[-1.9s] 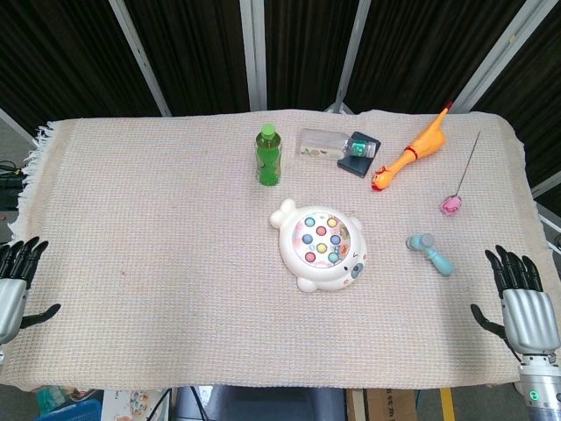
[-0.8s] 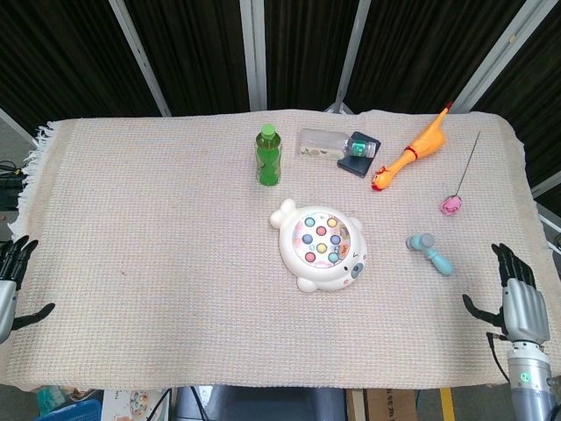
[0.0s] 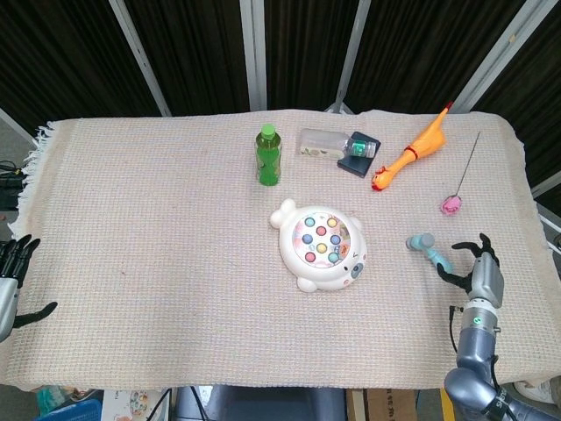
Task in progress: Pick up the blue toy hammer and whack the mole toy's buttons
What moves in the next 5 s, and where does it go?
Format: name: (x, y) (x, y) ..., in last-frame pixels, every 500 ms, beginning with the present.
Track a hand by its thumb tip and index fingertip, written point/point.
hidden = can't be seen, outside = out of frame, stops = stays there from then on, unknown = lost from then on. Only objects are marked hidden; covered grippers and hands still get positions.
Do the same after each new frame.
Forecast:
blue toy hammer: (430, 253) (430, 253) (430, 253) (430, 253) (429, 253) (429, 253) (429, 252) (425, 245) (412, 238) (401, 234) (394, 233)
right robot hand: (438, 264)/(452, 246) (429, 260)/(441, 246) (423, 257)/(434, 246) (421, 255)/(432, 246) (422, 254)/(430, 246) (422, 253)/(430, 247) (422, 253)/(430, 247) (419, 248)/(427, 242) (408, 241)/(416, 235) (398, 237)/(406, 232) (392, 237)/(399, 232)

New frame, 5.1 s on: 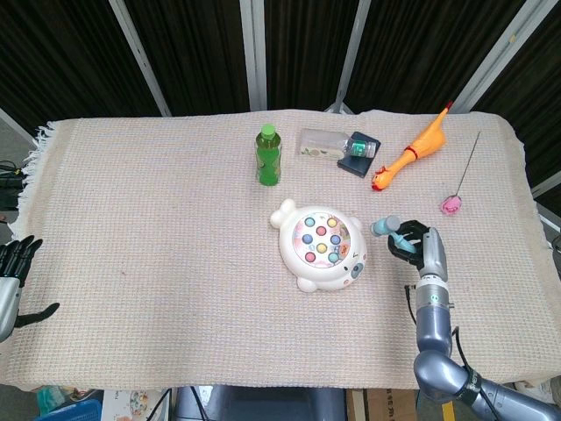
blue toy hammer: (393, 233) (373, 244) (355, 248) (347, 259) (345, 258) (350, 261) (351, 254) (348, 248) (343, 246) (338, 248) (337, 250)
right robot hand: (391, 237)/(397, 232) (372, 246)/(377, 241) (352, 252)/(357, 245) (345, 262)/(349, 255) (345, 261)/(348, 253) (348, 264)/(353, 257) (349, 258)/(354, 251) (345, 252)/(350, 245) (340, 249)/(345, 243) (336, 253)/(340, 246) (335, 256)/(340, 248)

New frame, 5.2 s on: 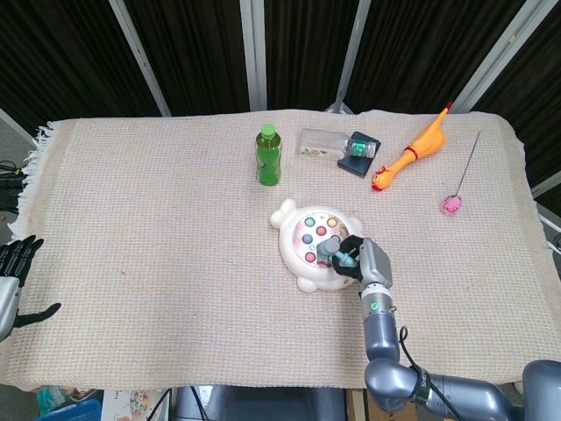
blue toy hammer: (337, 251) (339, 249) (364, 245) (402, 260) (414, 265) (416, 269) (418, 272) (420, 272) (419, 271) (414, 275) (411, 279)
right robot hand: (335, 257)/(340, 249) (336, 254)/(342, 246) (361, 250)/(367, 242) (398, 264)/(404, 257) (409, 270)/(415, 263) (412, 273)/(418, 266) (414, 276)/(421, 270) (419, 277)/(424, 268) (419, 279)/(423, 266) (414, 282)/(418, 270) (412, 286)/(416, 275)

